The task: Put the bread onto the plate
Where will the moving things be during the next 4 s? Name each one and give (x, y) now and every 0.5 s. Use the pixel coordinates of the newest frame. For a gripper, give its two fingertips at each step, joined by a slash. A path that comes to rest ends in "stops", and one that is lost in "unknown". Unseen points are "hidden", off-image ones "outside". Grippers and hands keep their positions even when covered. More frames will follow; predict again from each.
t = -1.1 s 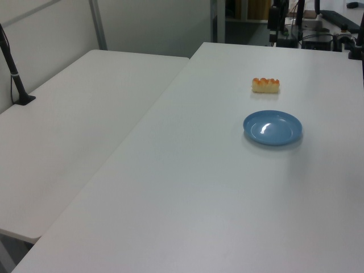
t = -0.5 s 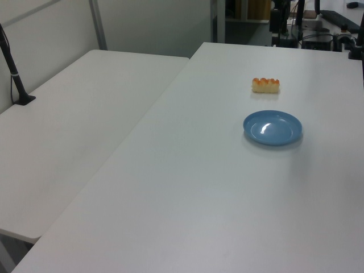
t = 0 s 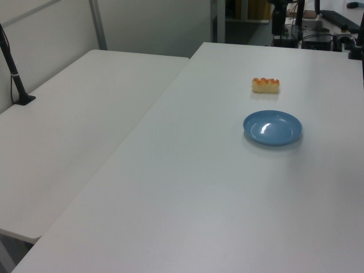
bread: (266, 86) (266, 86) (266, 86) (266, 86) (265, 85) (257, 89) (267, 109) (267, 120) (268, 125)
gripper: (280, 35)/(277, 46) (277, 39)/(274, 49) (274, 65)/(271, 76) (267, 81)/(264, 91) (265, 85)/(264, 89) (257, 90)/(256, 93) (267, 110)/(267, 114) (267, 120)/(267, 126) (267, 116)/(266, 130)

